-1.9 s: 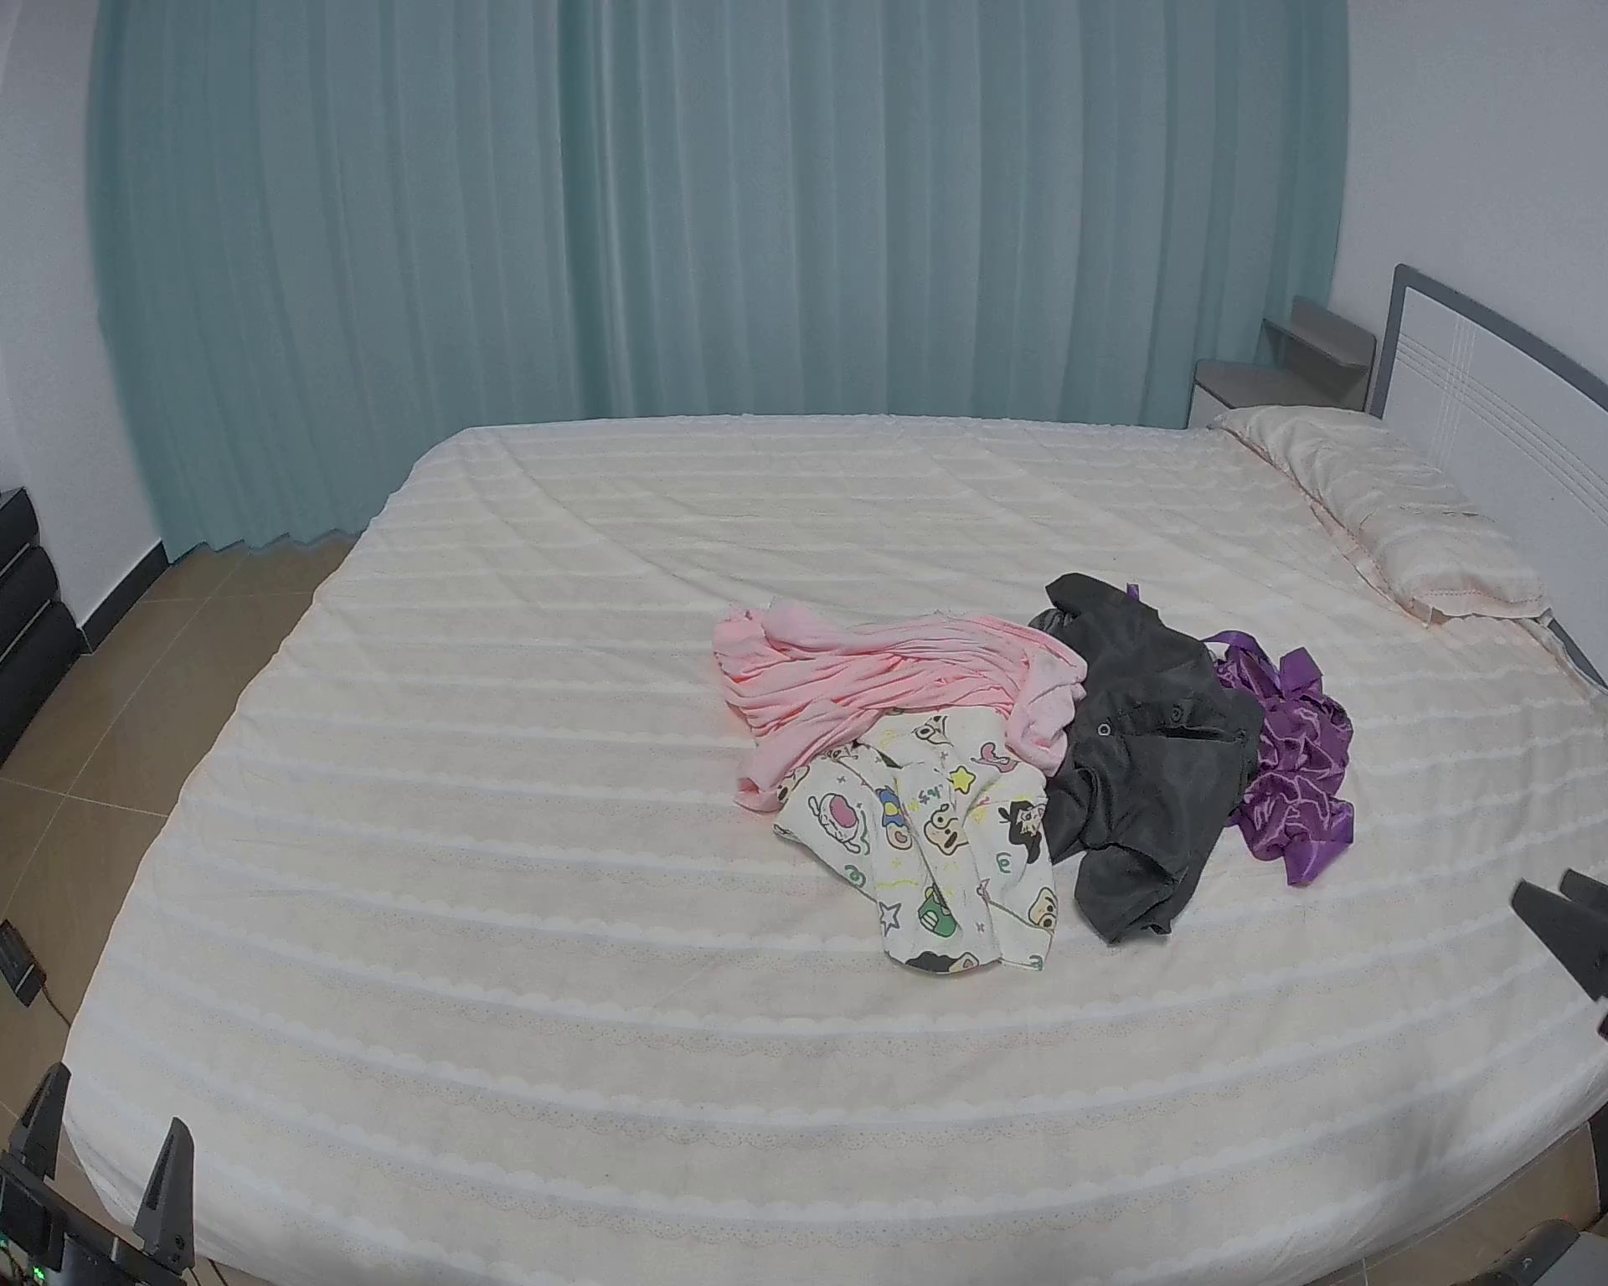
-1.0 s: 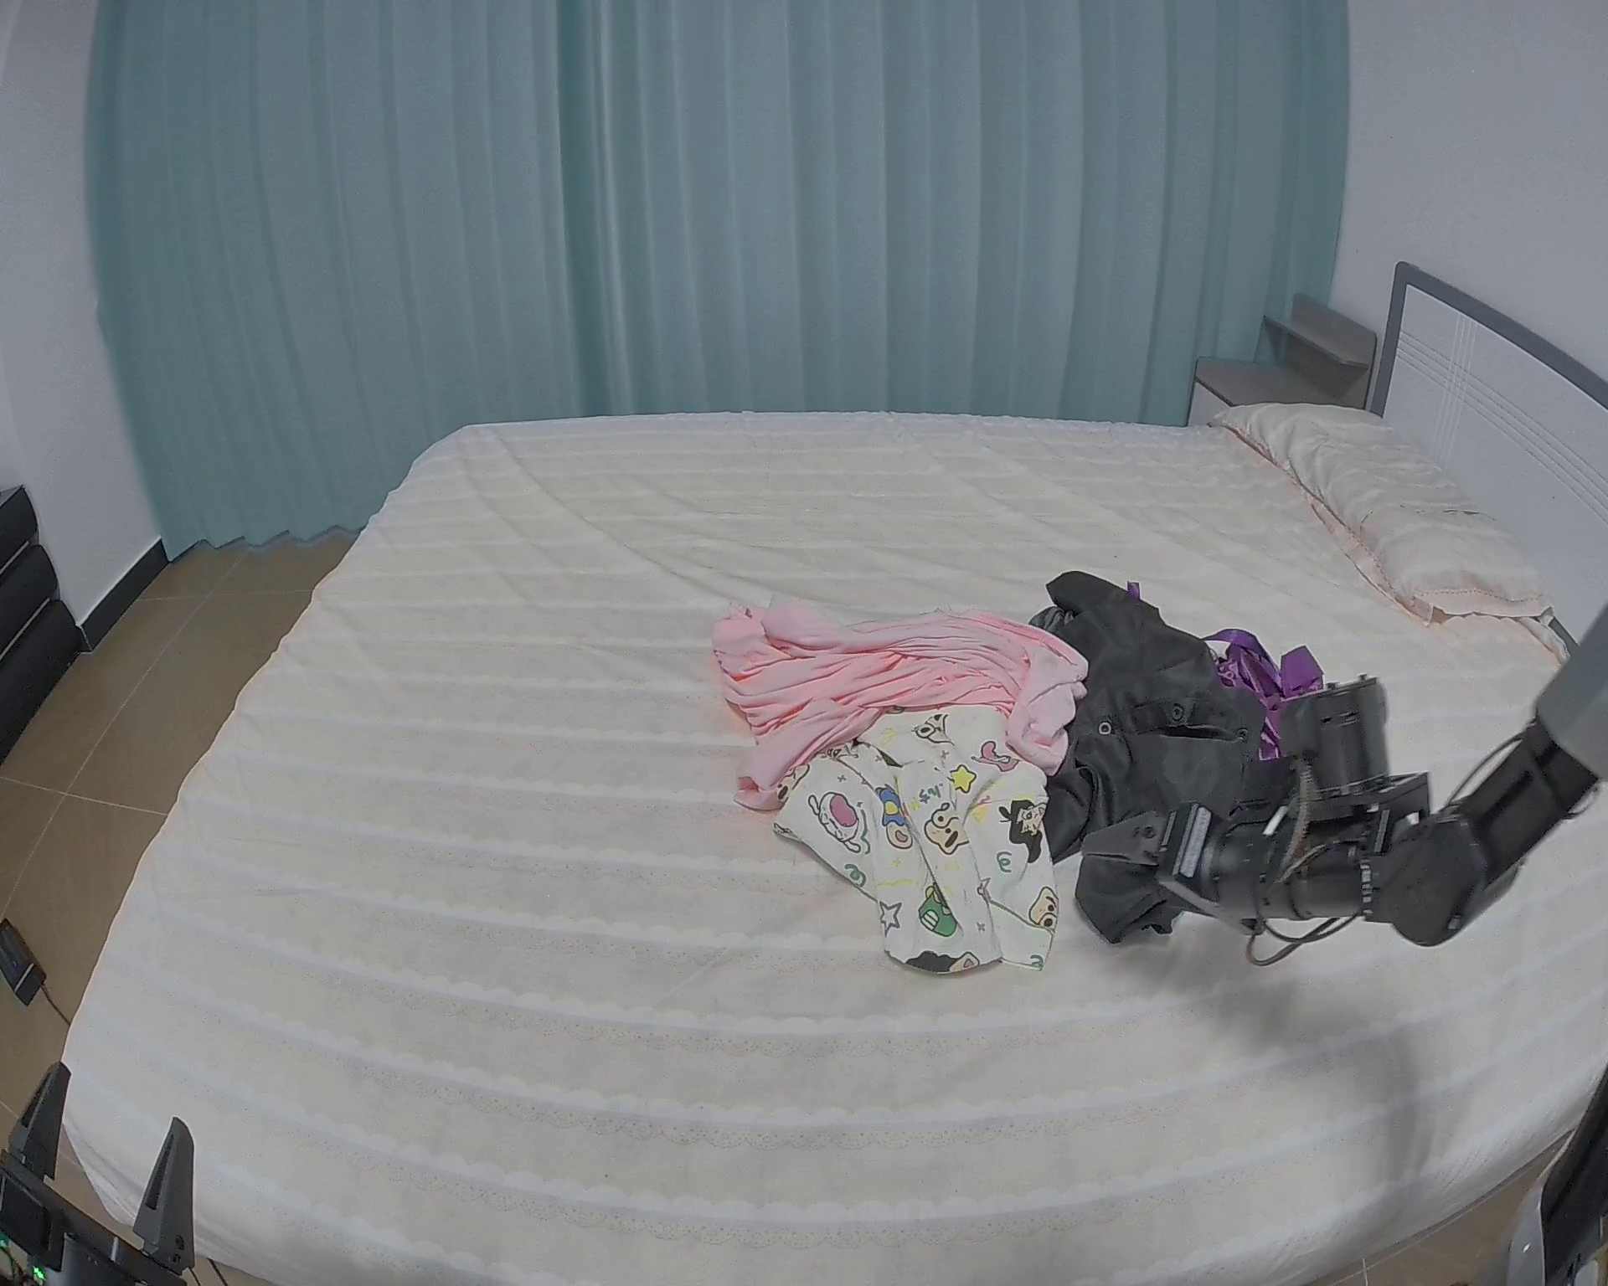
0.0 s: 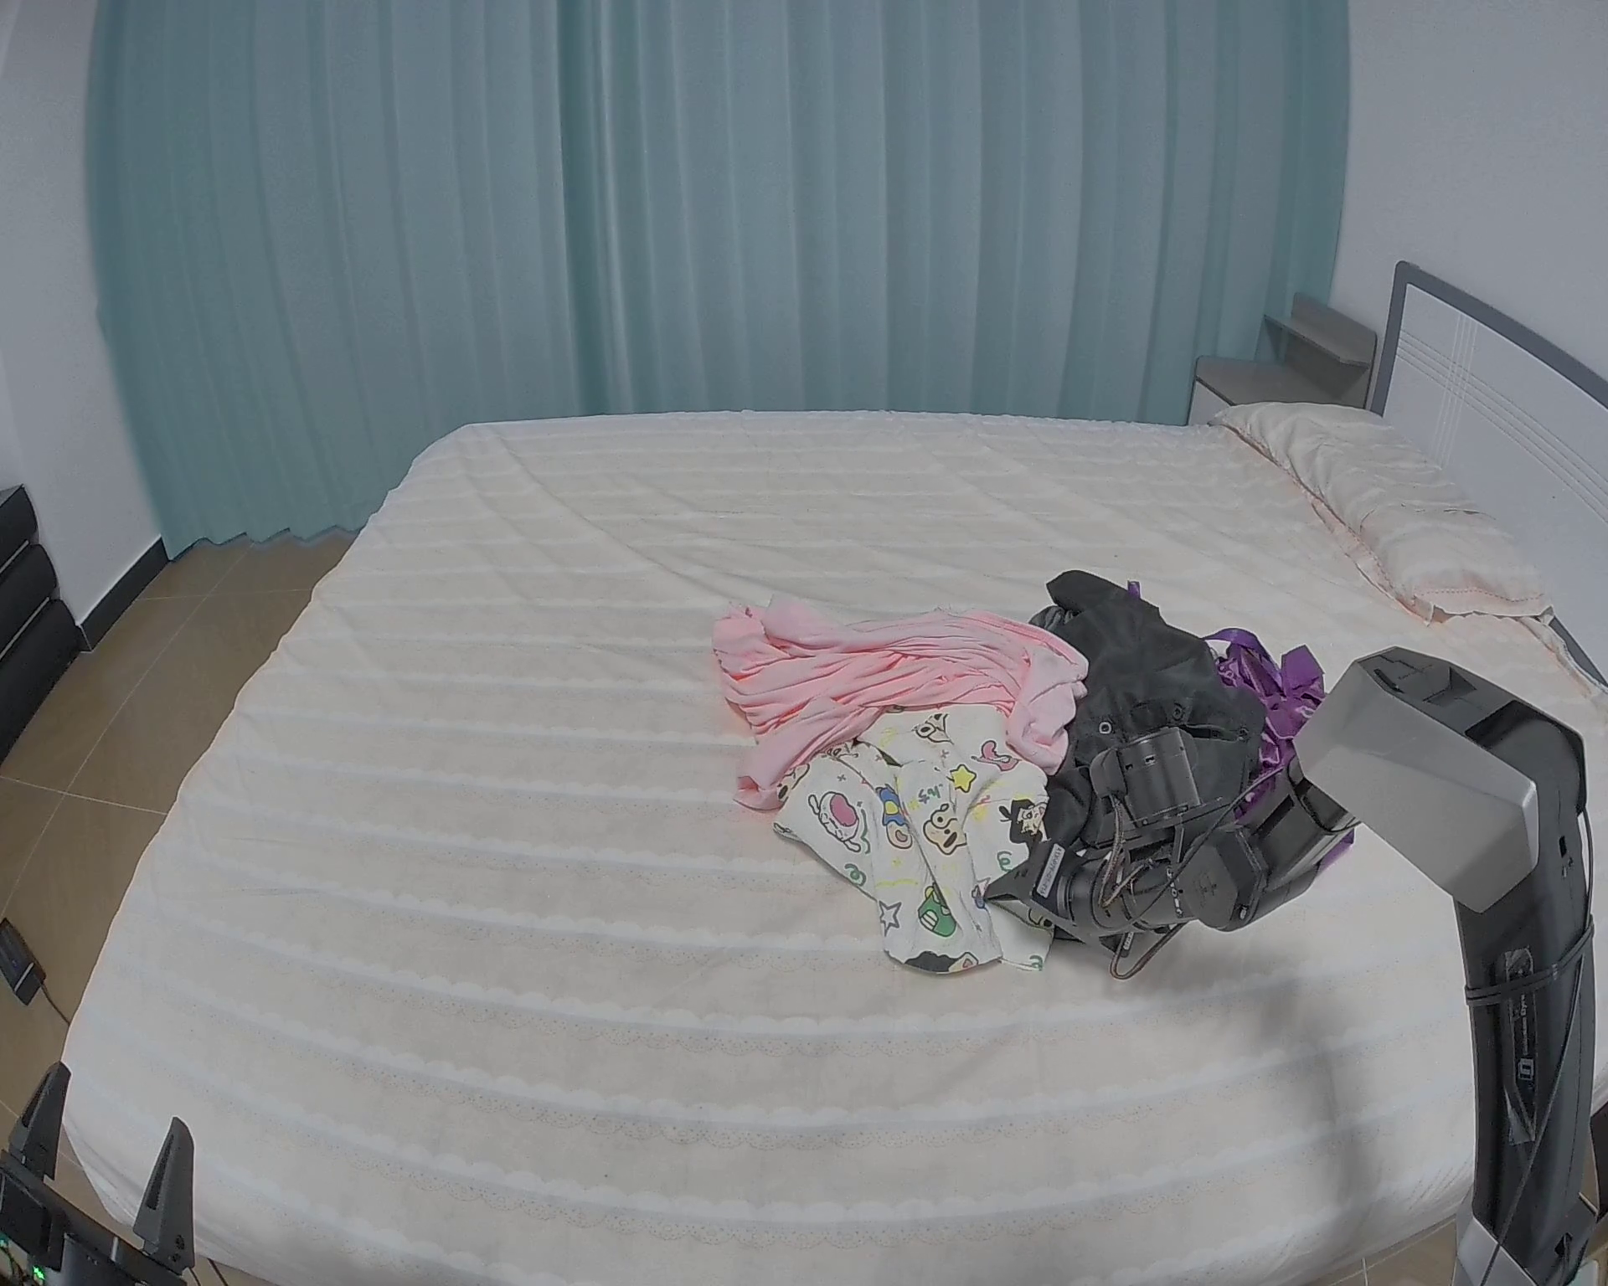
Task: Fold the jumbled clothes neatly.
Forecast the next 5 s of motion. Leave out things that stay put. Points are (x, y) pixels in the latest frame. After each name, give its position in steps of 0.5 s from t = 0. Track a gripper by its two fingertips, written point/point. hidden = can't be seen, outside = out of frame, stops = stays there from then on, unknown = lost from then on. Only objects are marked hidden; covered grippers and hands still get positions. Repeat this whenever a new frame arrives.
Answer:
white cartoon-print pajama shirt: (925, 829) (925, 831) (943, 849) (950, 856) (950, 856) (945, 856) (973, 887) (1002, 918) (1030, 949) (1052, 958) (1055, 954)
robot's left gripper: (68, 1069)/(179, 1123) (68, 1069)/(179, 1123) (68, 1069)/(179, 1123) (68, 1069)/(179, 1123) (68, 1069)/(179, 1123) (68, 1069)/(179, 1123) (68, 1069)/(179, 1123) (68, 1069)/(179, 1123) (71, 1067)/(186, 1128) (75, 943)/(176, 1061) (362, 868)/(476, 970)
robot's right gripper: (995, 896)/(1041, 926) (1027, 924)/(1031, 927) (1155, 1019)/(1159, 1020) (1122, 1011)/(1181, 1015) (1019, 974)/(1104, 973) (998, 971)/(1005, 971) (1039, 970)/(1043, 971) (1123, 924)/(1127, 923) (1244, 921)/(1244, 917) (1283, 902)/(1281, 898) (1242, 867)/(1242, 864)

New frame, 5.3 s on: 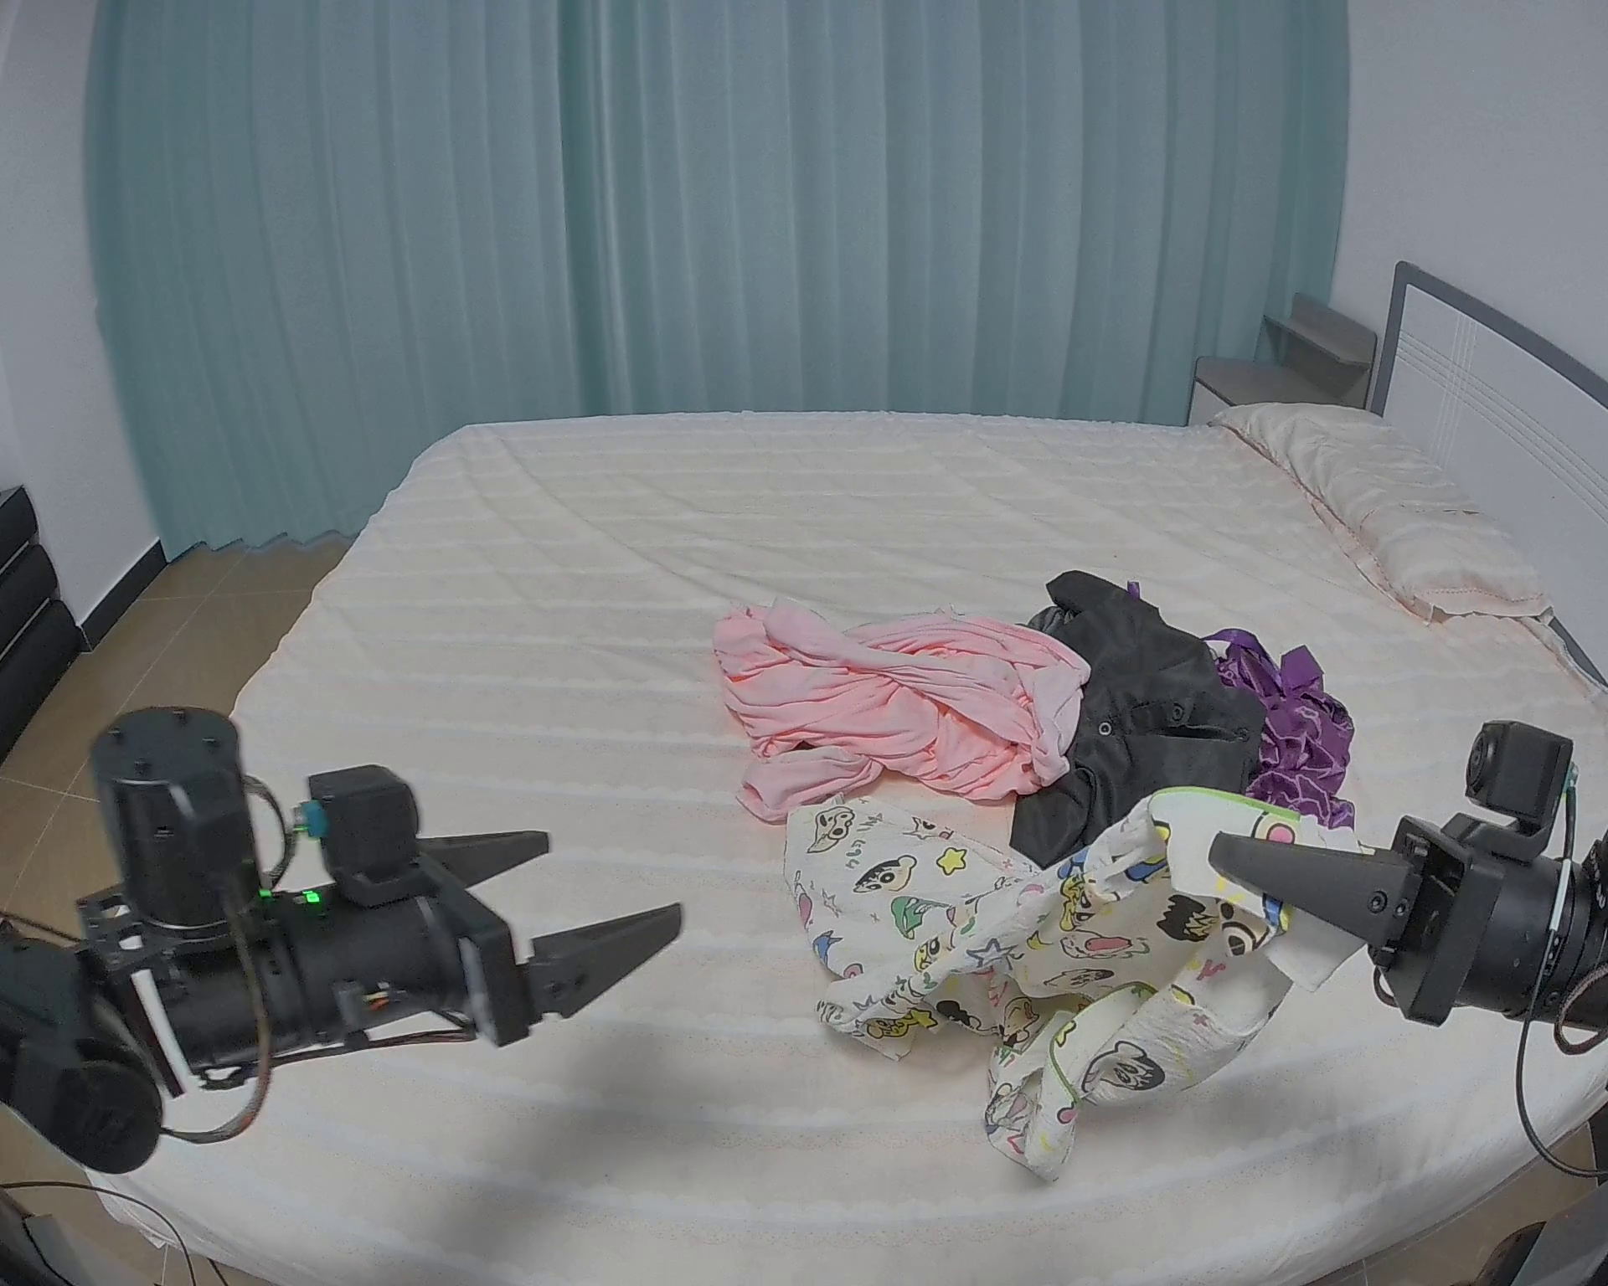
white cartoon-print pajama shirt: (1050, 947) (1065, 912) (1072, 896) (1075, 886) (1075, 872) (1069, 854) (1037, 802) (1008, 803) (982, 882) (968, 937) (954, 933)
robot's left gripper: (567, 850)/(694, 916) (834, 904)/(950, 930) (836, 943)/(948, 963) (835, 958)/(949, 987) (827, 934)/(937, 950) (811, 938)/(865, 940) (763, 801)/(767, 800) (608, 598)/(615, 596) (656, 769)/(662, 766) (698, 830)/(704, 828) (703, 863)/(709, 861)
robot's right gripper: (1219, 841)/(1219, 838) (1186, 746)/(1187, 746) (1182, 713)/(1183, 714) (1193, 659)/(1195, 660) (1190, 653)/(1192, 654) (1208, 629)/(1210, 630) (1232, 664)/(1235, 666) (1325, 469)/(1326, 475) (1260, 734)/(1262, 739) (1170, 844)/(1171, 848) (1181, 839)/(1182, 844)

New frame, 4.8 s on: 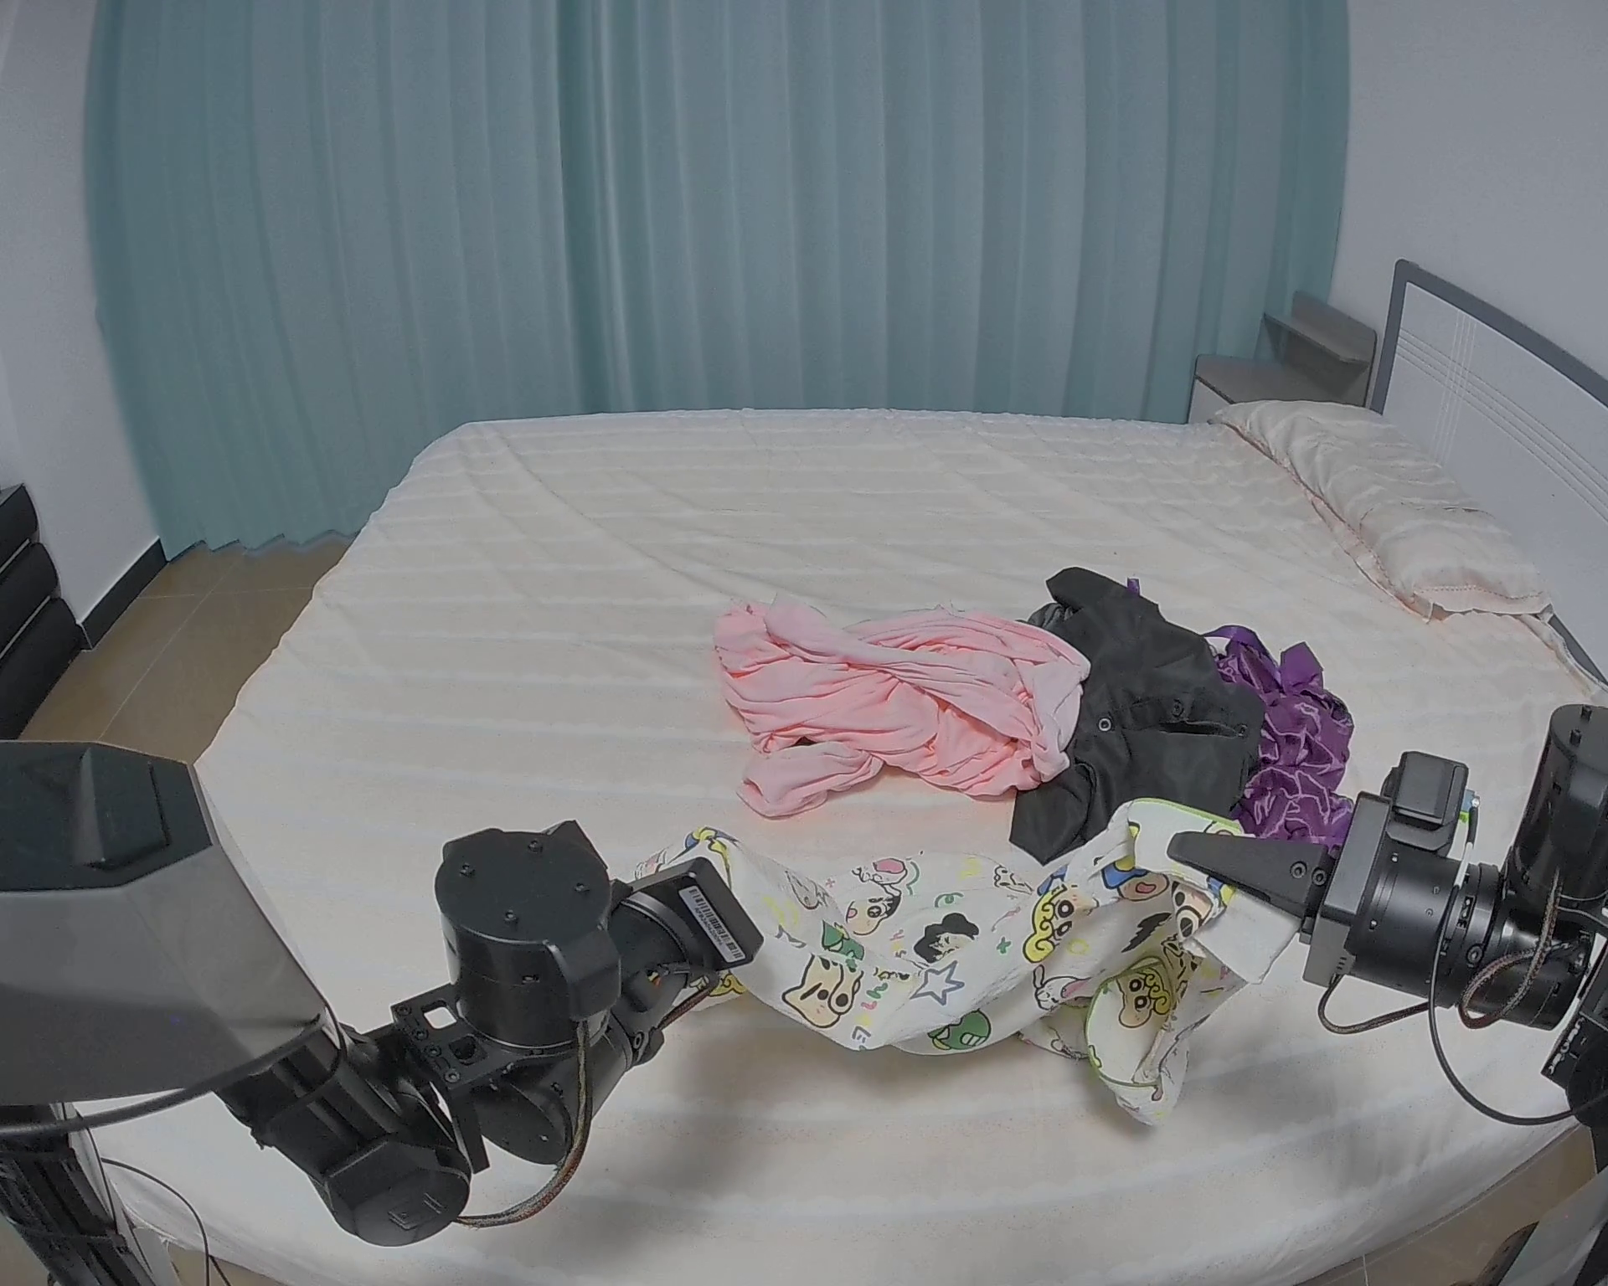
white cartoon-print pajama shirt: (970, 949) (930, 909) (922, 894) (927, 886) (957, 899) (966, 922) (973, 934) (977, 938) (996, 947) (1028, 1024) (988, 1031)
robot's left gripper: (706, 852)/(712, 850) (696, 878)/(702, 876) (677, 875)/(683, 873) (649, 872)/(655, 870) (639, 863)/(645, 862) (636, 863)/(642, 861) (631, 859)/(637, 857) (603, 873)/(609, 871) (570, 864)/(577, 862) (463, 819)/(469, 818) (469, 801)/(475, 799)
robot's right gripper: (1178, 842)/(1179, 847) (1183, 837)/(1184, 842) (1182, 839)/(1183, 844) (1185, 833)/(1186, 838) (1185, 829)/(1187, 834) (1188, 824)/(1189, 829) (1196, 818)/(1197, 824) (1242, 811)/(1242, 816) (1391, 851)/(1387, 852) outside (1559, 719)/(1552, 720)

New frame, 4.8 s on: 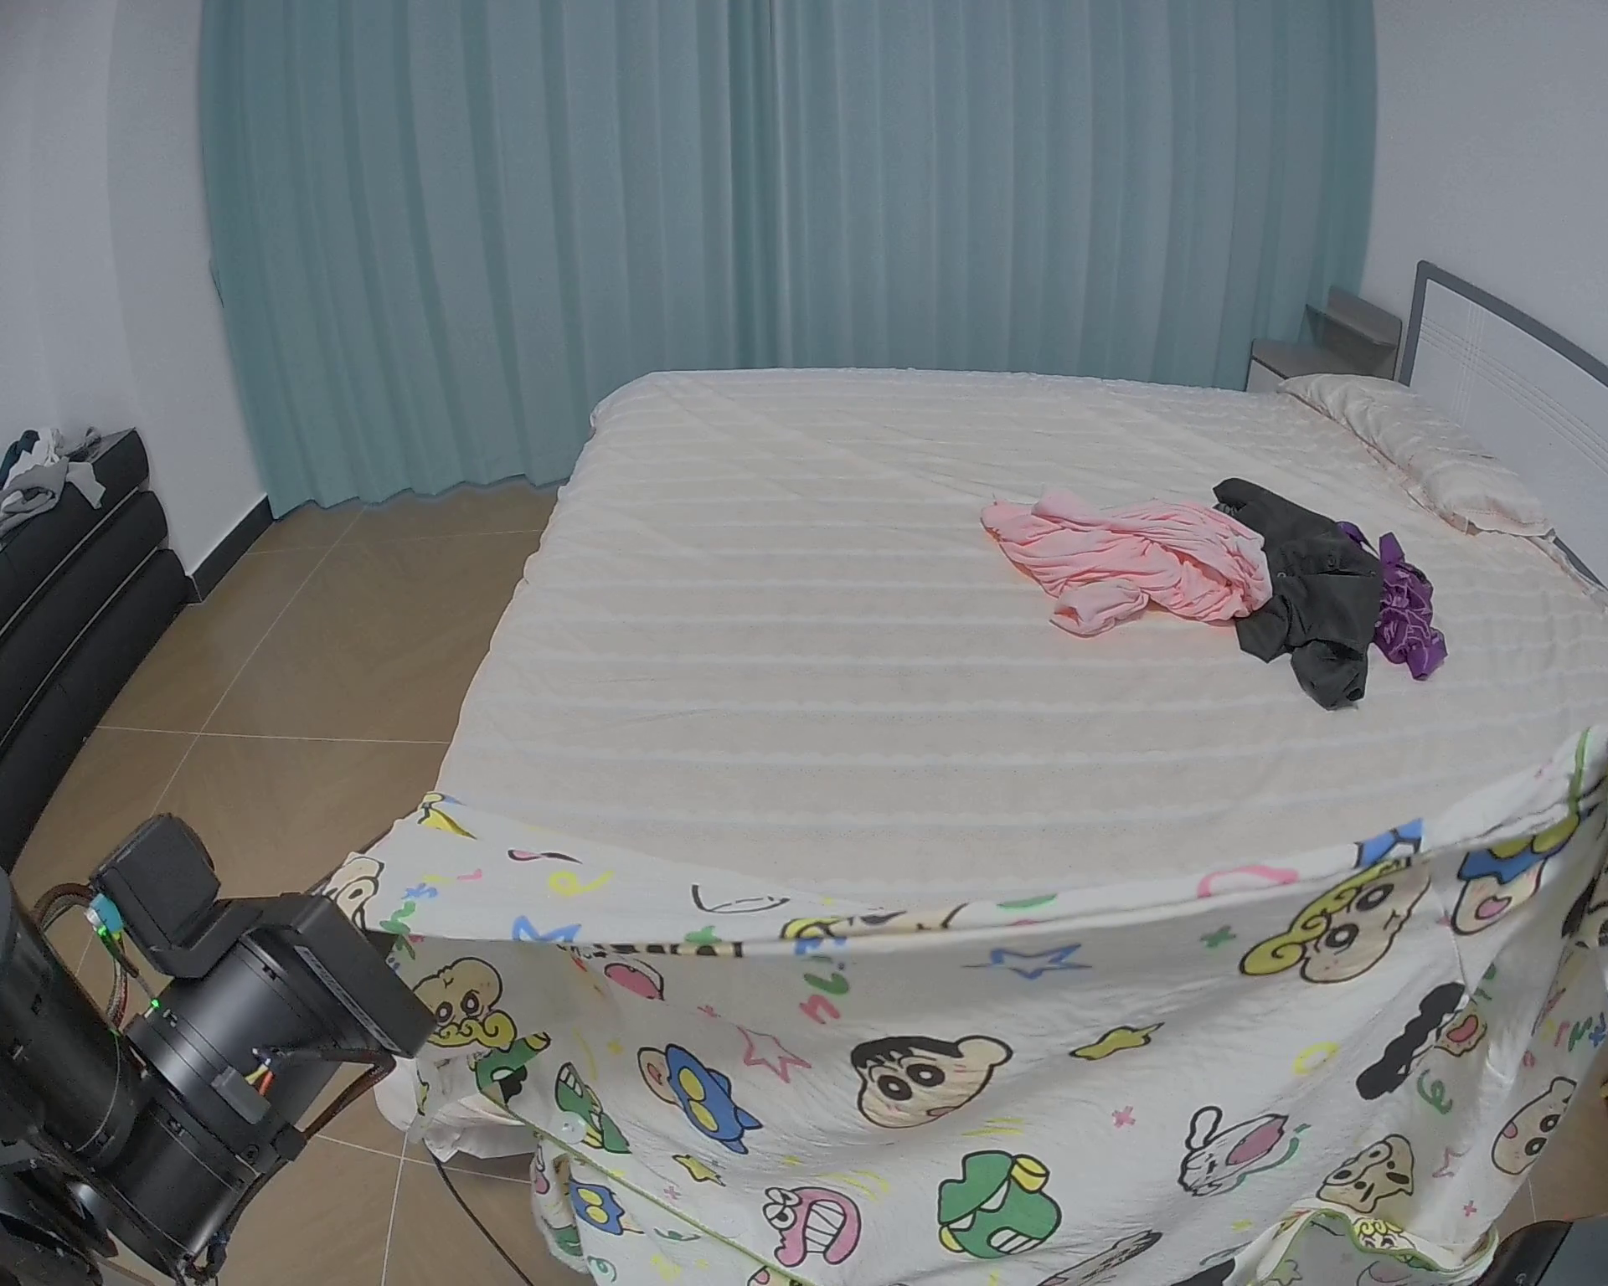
white cartoon-print pajama shirt: (985, 1068) (992, 977) (978, 955) (963, 934) (933, 946) (900, 966) (882, 975) stops
robot's left gripper: (433, 816)/(439, 815) (523, 769)/(530, 767) (583, 709)/(589, 706) (617, 678)/(623, 676) (645, 715)/(650, 713) (626, 742)/(643, 731) (549, 756)/(624, 693) (496, 835)/(578, 786) (498, 774)/(573, 706) (491, 871)/(570, 800) (487, 962)/(561, 898)
robot's right gripper: outside (1455, 656)/(1452, 660) (1342, 607)/(1342, 612) (1272, 560)/(1274, 565) (1160, 606)/(1163, 611) (1088, 655)/(1106, 682) (1071, 619)/(1105, 706) (1119, 711)/(1167, 788) (1194, 823)/(1251, 877) (1193, 940)/(1259, 965) (1146, 1023)/(1229, 1019)

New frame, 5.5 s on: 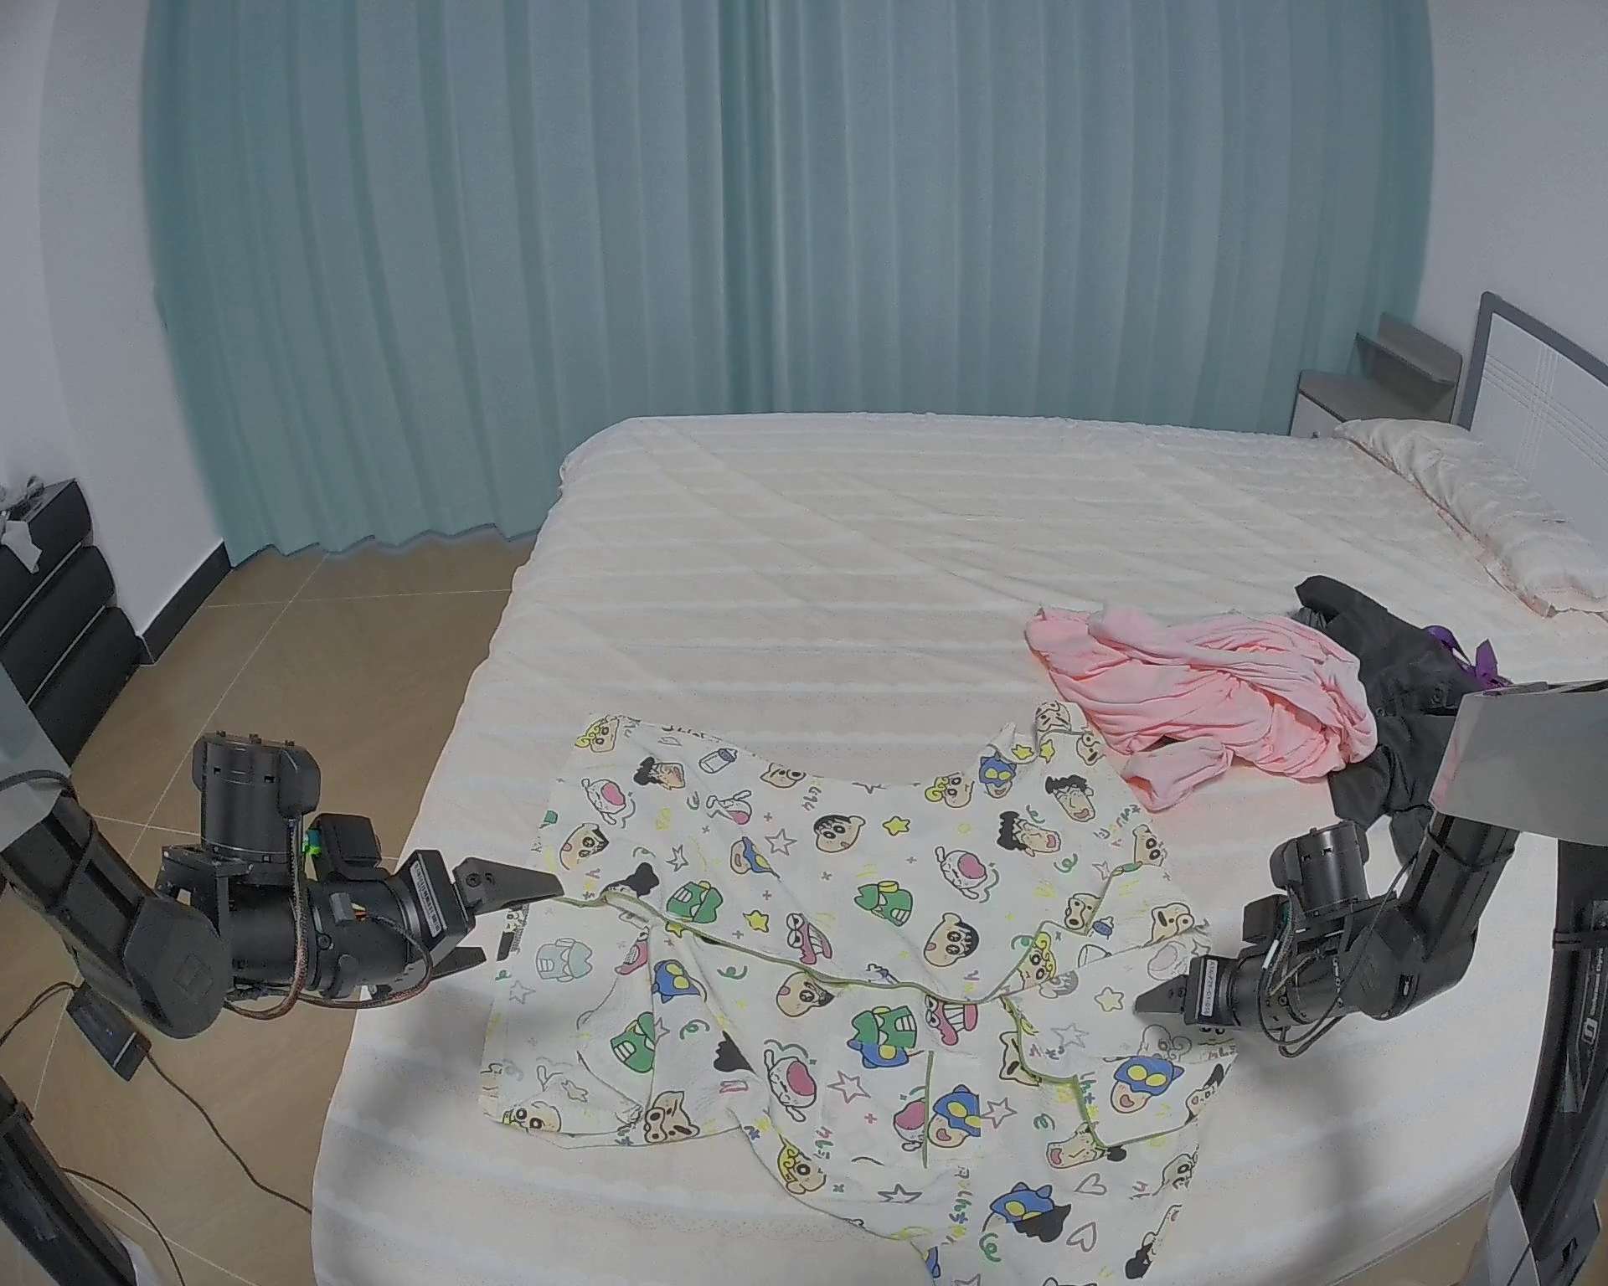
robot's left gripper: (481, 953)/(555, 888) (477, 962)/(552, 901) (500, 1005)/(579, 950) (540, 1047)/(635, 994) (557, 1064)/(656, 1011) (570, 1066)/(677, 1021) (600, 1060)/(649, 1038) (553, 988)/(558, 985) (522, 926)/(526, 924) (480, 927)/(553, 884) (439, 987)/(512, 925)
robot's right gripper: (1141, 1003)/(1198, 1010) (1221, 996)/(1225, 997) (1245, 967)/(1272, 976) (1222, 900)/(1283, 950) (1195, 932)/(1243, 999) (1194, 941)/(1241, 1008) (1195, 937)/(1243, 1004) (1196, 936)/(1243, 1002) (1196, 936)/(1244, 1003) (1196, 946)/(1244, 1012) (1189, 973)/(1242, 1033)

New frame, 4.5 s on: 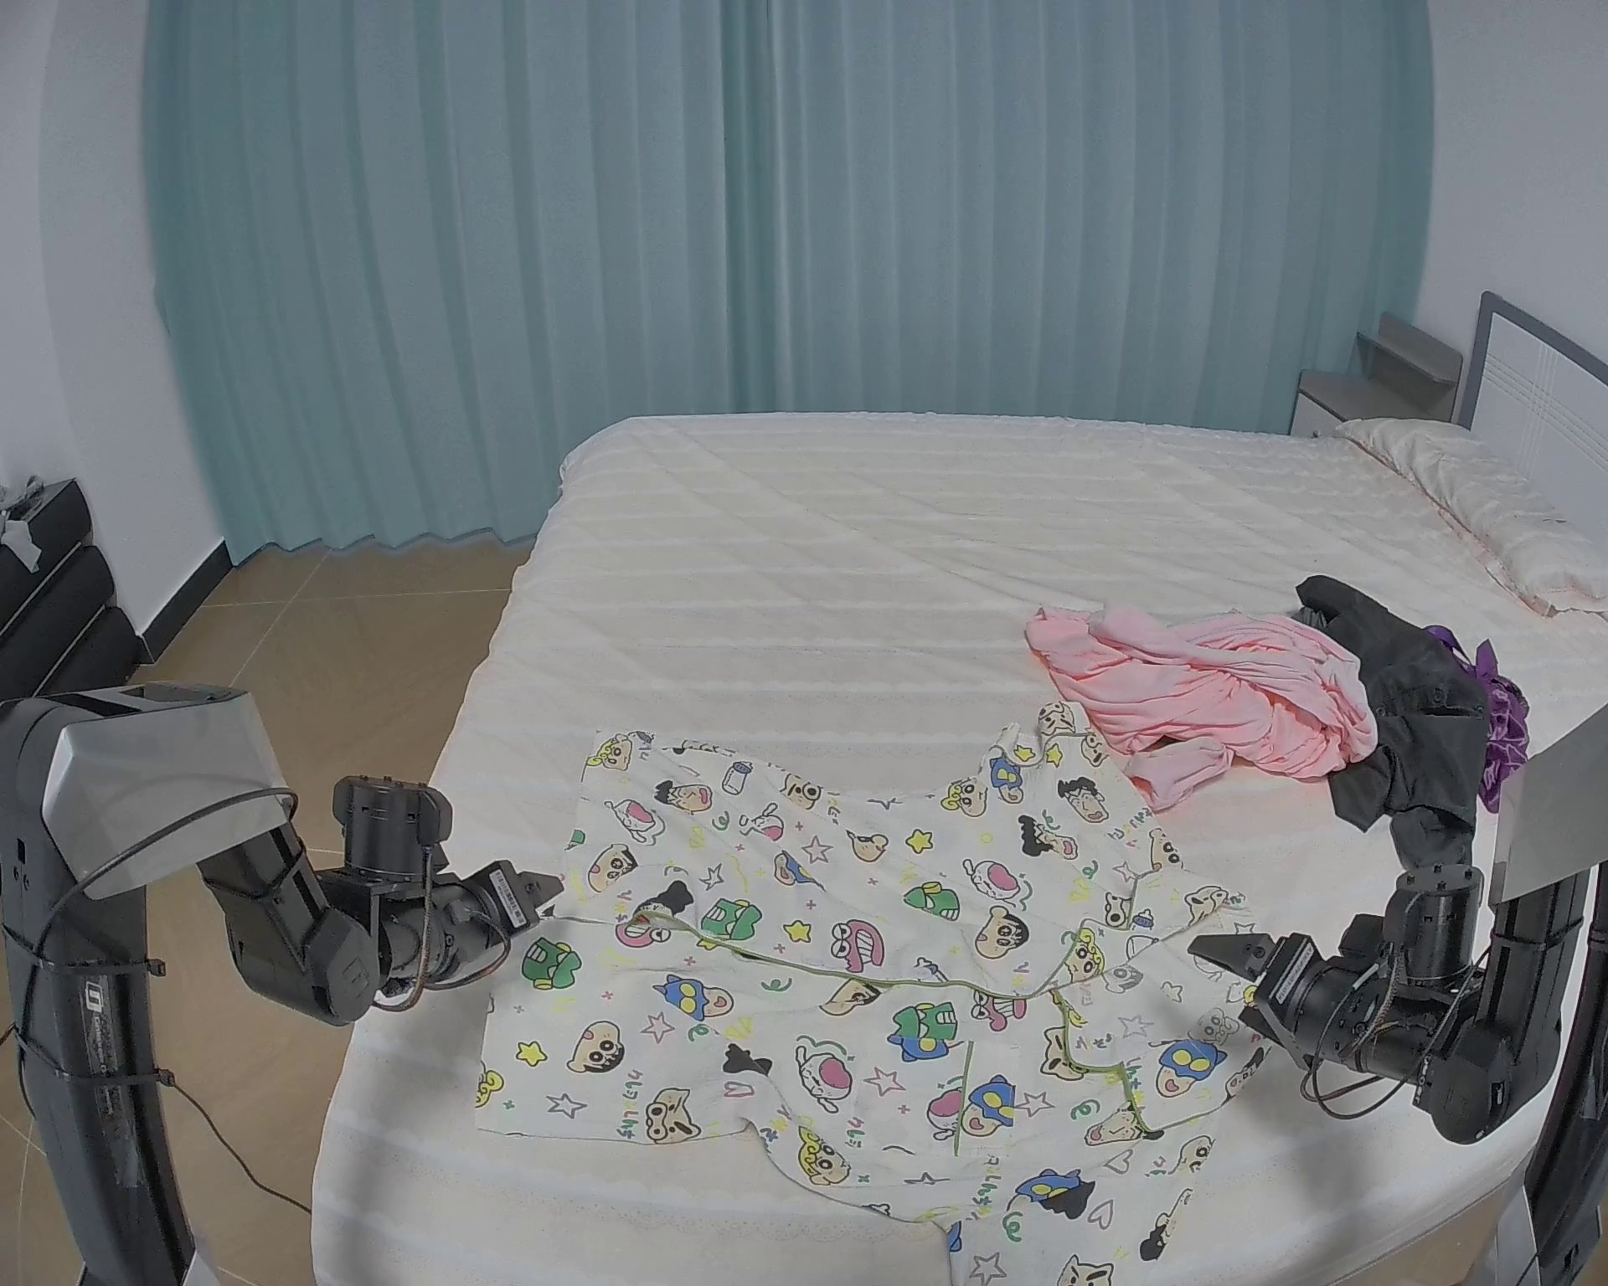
white cartoon-print pajama shirt: (897, 985) (897, 985) (914, 941) (925, 913) stops
robot's left gripper: (480, 927)/(553, 884) (439, 987)/(512, 925) (437, 1065)/(515, 1007) (449, 1038)/(540, 989) (501, 1021)/(598, 977) (556, 991)/(560, 989) (539, 981)/(544, 978) (538, 987)/(542, 984) (533, 997)/(538, 995) (505, 1016)/(509, 1015) (507, 1006)/(512, 1004)
robot's right gripper: (1196, 946)/(1244, 1012) (1189, 973)/(1242, 1033) (1172, 989)/(1229, 1044) (1167, 991)/(1225, 1045) (1155, 1001)/(1215, 1052) (1072, 1156)/(1161, 1162) (1072, 1209)/(1174, 1186) (1124, 1194)/(1129, 1192) (1167, 1210)/(1172, 1209) (1161, 1220)/(1204, 1206) (1075, 1211)/(1178, 1172)

